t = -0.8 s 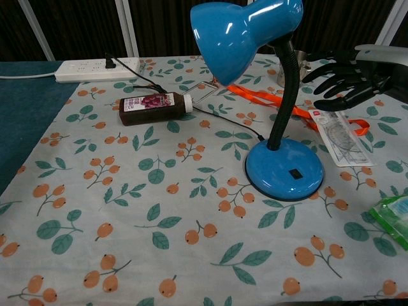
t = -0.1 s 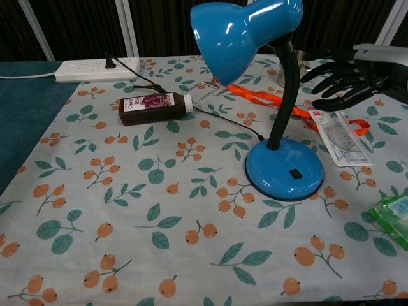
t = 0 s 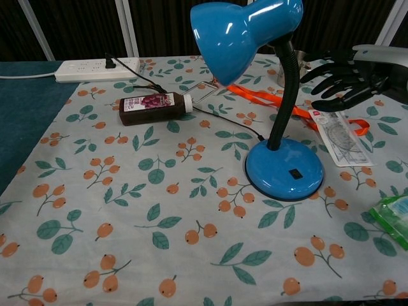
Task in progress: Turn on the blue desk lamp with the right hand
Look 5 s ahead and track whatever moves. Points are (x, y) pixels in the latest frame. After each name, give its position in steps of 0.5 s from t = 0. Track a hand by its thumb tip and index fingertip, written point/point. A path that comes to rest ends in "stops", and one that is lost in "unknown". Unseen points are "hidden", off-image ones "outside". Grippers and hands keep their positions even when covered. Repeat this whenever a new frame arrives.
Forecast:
right robot hand: (312, 105)/(303, 59) (318, 108)/(308, 59) (340, 125)/(320, 75) (372, 165)/(336, 122) (351, 180)/(317, 159) (335, 186)/(304, 170) (330, 185)/(298, 172) (328, 190)/(296, 175) (328, 179)/(298, 164) (342, 151)/(317, 106) outside

